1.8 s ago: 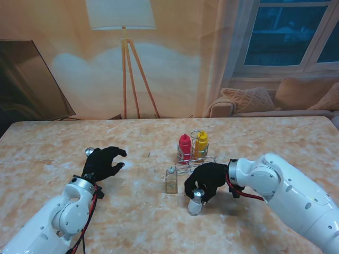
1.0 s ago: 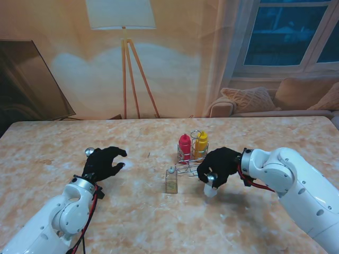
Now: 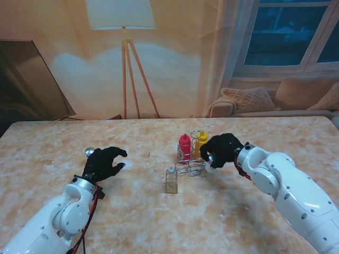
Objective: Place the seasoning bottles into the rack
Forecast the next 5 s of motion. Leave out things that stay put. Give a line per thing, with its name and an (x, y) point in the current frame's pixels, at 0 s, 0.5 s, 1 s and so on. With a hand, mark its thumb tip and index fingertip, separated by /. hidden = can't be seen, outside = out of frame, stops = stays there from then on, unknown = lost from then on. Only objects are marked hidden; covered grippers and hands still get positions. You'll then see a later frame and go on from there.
right hand: (213, 166)/(206, 159) (212, 164)/(206, 158) (211, 162)/(205, 155) (210, 161)/(205, 155) (210, 162)/(204, 156) (209, 162)/(204, 156) (208, 160)/(203, 152) (208, 153)/(204, 145) (197, 155)/(193, 146) (182, 164)/(178, 154) (175, 170)/(170, 159)

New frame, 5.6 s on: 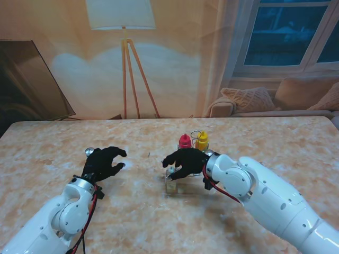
square clear glass oil bottle: (171, 181) (171, 181) (171, 181) (171, 181) (172, 181) (173, 182) (175, 182) (180, 178) (188, 172) (194, 167) (197, 163)
right hand: (169, 178)/(164, 166) (169, 182)/(163, 169) (172, 182)/(164, 171) (171, 182)/(163, 173) (172, 184)/(164, 175) (173, 185)/(166, 177) (175, 183)/(168, 175) (180, 179)/(173, 171) (189, 176)/(181, 169) (196, 171)/(188, 165) (199, 168)/(191, 163)

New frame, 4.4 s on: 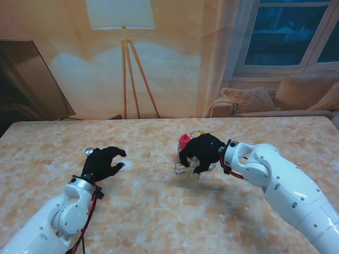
square clear glass oil bottle: (193, 168) (197, 164) stops
right hand: (195, 172)/(187, 166) (199, 169)/(191, 164) (200, 167)/(191, 162) stops

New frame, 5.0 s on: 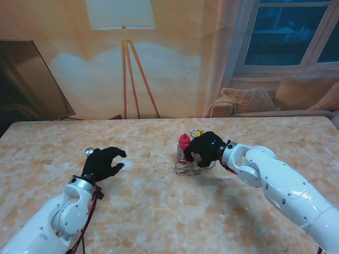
left hand: (123, 164)/(125, 156) (123, 164)/(125, 156) (123, 164)/(125, 156) (123, 164)/(125, 156) (124, 165)/(126, 156) (127, 166)/(129, 158) (130, 167)/(131, 159) (130, 166)/(132, 158) (125, 162)/(127, 153) (107, 152)/(111, 141) (92, 149)/(96, 133)
right hand: (199, 165)/(191, 161) (198, 164)/(191, 159) (201, 158)/(194, 151) (204, 151)/(198, 143) (220, 144)/(217, 138) (230, 145)/(228, 142) (231, 152)/(230, 149) (229, 154)/(229, 151) stops

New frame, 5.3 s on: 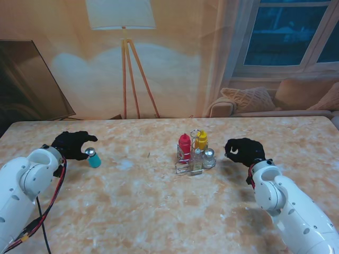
teal shaker with metal cap: (93, 158) (93, 158) (92, 160) (92, 160) (91, 161) (97, 163) (118, 162) (148, 162) (166, 166) (178, 165) (182, 162)
left hand: (88, 156)/(96, 140) (87, 160)/(97, 148) (88, 161)/(97, 152) (88, 160)/(97, 152) (87, 160)/(96, 155) (93, 162)/(101, 157) (114, 161)/(123, 158) (144, 161)/(153, 158) (161, 164)/(171, 161) (173, 163)/(183, 161) (178, 160)/(187, 157)

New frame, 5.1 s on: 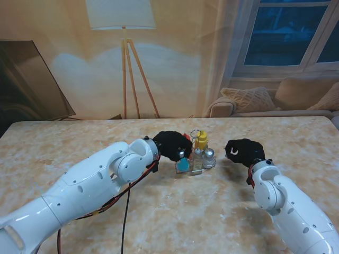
left hand: (179, 159)/(188, 156) (179, 160)/(188, 157) (179, 160)/(189, 157) (180, 160)/(189, 157) (181, 160)/(190, 157) (179, 161)/(189, 158) (180, 162)/(189, 159) (181, 164)/(190, 160) stops

